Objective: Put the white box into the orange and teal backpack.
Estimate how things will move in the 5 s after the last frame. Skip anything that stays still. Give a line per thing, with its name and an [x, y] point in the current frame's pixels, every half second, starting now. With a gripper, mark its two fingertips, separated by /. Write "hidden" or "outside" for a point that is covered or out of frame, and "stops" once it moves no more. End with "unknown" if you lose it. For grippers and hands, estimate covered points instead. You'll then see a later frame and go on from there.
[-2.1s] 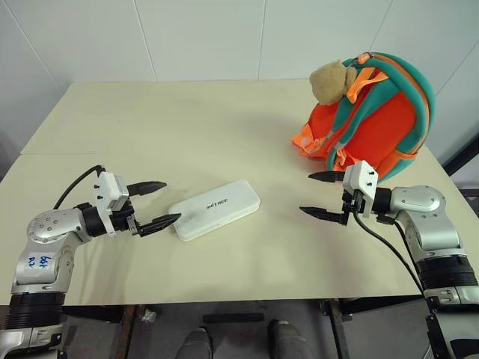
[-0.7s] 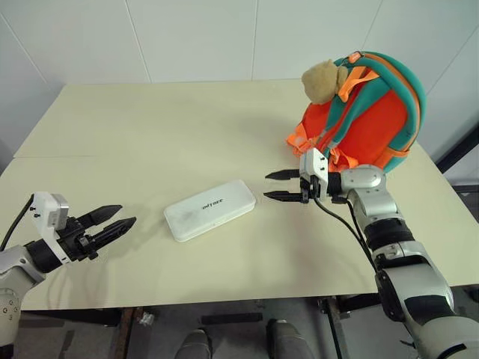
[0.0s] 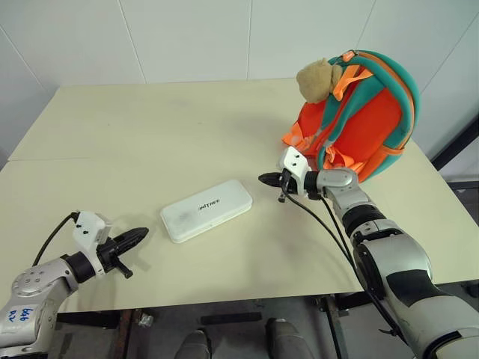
white box: [210, 210] [212, 210] [215, 211] [224, 218] [232, 224] [233, 225] [232, 225] [231, 226] [225, 229] [221, 226] [217, 221]
left gripper: [147, 229]/[149, 230] [163, 229]/[164, 231] [174, 228]/[176, 231] [179, 232]/[181, 237] [184, 236]/[187, 242] [182, 234]/[191, 238] [184, 234]/[194, 229] [188, 234]/[198, 222] [198, 232]/[210, 221] [198, 229]/[208, 219] [197, 226]/[204, 218]
right gripper: [258, 177]/[258, 179] [256, 186]/[257, 188] [257, 197]/[258, 200] [268, 209]/[269, 214] [279, 221]/[280, 228] [284, 215]/[283, 232] [282, 214]/[282, 235] [279, 213]/[278, 238] [268, 213]/[266, 241] [281, 189]/[280, 211] [298, 159]/[300, 173]

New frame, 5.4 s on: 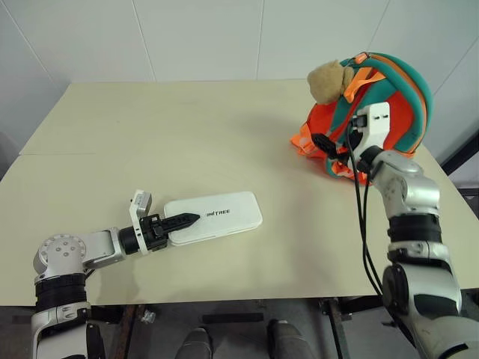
white box: [213, 218] [202, 212] [165, 209] [142, 187] [155, 174] [199, 163] [224, 182] [254, 182] hidden hidden hidden
orange and teal backpack: [365, 118] [356, 113] [296, 132] [275, 177] [280, 183] [286, 185] [281, 188] [285, 186] [289, 184] [284, 182] [281, 178]
tan plush zipper charm: [329, 82] [315, 80] [245, 108] [237, 174] [241, 184] [279, 193] [270, 200] [250, 189] [253, 186] [250, 186] [249, 181]
left gripper: [195, 224]/[201, 216] [188, 220]/[191, 213] [153, 217]/[155, 209] [133, 201]/[133, 193] [142, 194]/[142, 185] [177, 181]/[180, 176] [202, 190]/[204, 188] [248, 184]/[249, 187] [247, 168]/[245, 185] [212, 140]/[204, 180] [241, 153]/[237, 205]
right gripper: [311, 135]/[315, 143] [302, 130]/[308, 138] [255, 160]/[256, 165] [270, 227]/[272, 233] [264, 233]/[266, 239] [264, 232]/[265, 238] [262, 233]/[263, 239] [258, 231]/[258, 237] [259, 226]/[259, 232] [262, 221]/[263, 226] [258, 217]/[258, 222]

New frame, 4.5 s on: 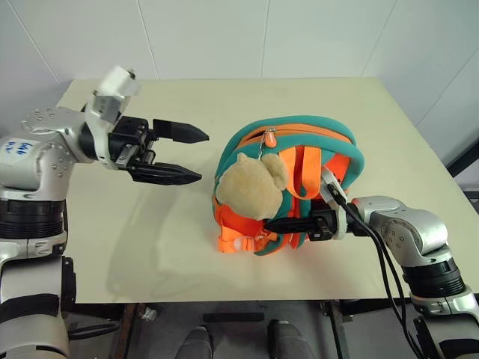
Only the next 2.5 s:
tan plush zipper charm: [251, 186] [248, 182] [248, 177] [229, 188] [210, 200] [201, 212]
left gripper: [210, 138]/[202, 177] [240, 153]/[234, 206] [250, 154]/[253, 204] [230, 173]/[233, 209] [211, 191]/[212, 215] [204, 206]/[205, 222]
right gripper: [263, 221]/[263, 227] [258, 217]/[258, 223] [256, 217]/[256, 222] [255, 220]/[255, 225] [253, 224]/[253, 228] [254, 219]/[254, 224]

